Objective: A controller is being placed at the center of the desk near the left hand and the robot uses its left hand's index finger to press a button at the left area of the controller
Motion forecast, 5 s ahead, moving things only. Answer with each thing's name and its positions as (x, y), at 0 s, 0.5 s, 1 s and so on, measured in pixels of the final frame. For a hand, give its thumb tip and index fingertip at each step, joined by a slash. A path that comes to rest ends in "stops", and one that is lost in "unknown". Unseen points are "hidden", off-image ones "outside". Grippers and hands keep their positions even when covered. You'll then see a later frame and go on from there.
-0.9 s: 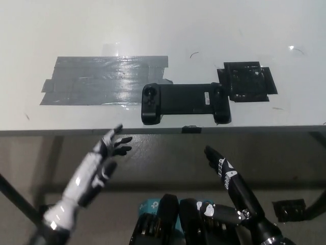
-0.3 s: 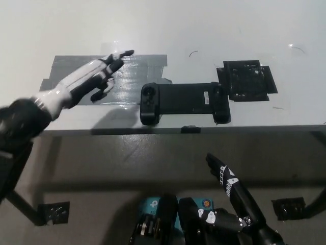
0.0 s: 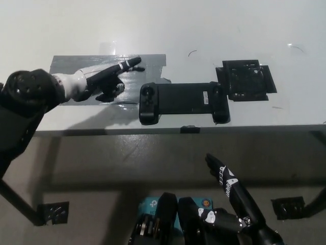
left robot hand: (140, 59)/(144, 69) (145, 75)/(146, 96) (145, 78)/(146, 100) (145, 76)/(145, 99) (147, 76)/(147, 99) (146, 73)/(147, 96) (149, 76)/(149, 98) (151, 79)/(150, 99) (154, 83)/(150, 99) (154, 85)/(150, 98) (150, 76)/(155, 96)
right robot hand: (190, 209)/(208, 155) (189, 206)/(204, 150) (188, 206)/(203, 150) (187, 206)/(202, 150) (187, 205)/(202, 149) (187, 204)/(202, 149) (186, 202)/(201, 147) (186, 195)/(200, 143) stops

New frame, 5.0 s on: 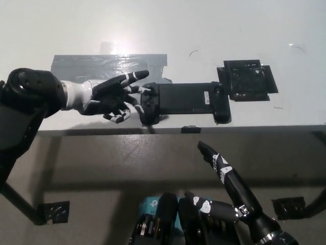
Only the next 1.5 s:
left robot hand: (148, 73)/(153, 92) (180, 126)/(179, 160) (174, 190)/(172, 180) (152, 179)/(150, 171)
right robot hand: (185, 194)/(199, 142) (185, 194)/(199, 143) (184, 213)/(199, 152) (184, 219)/(200, 158)

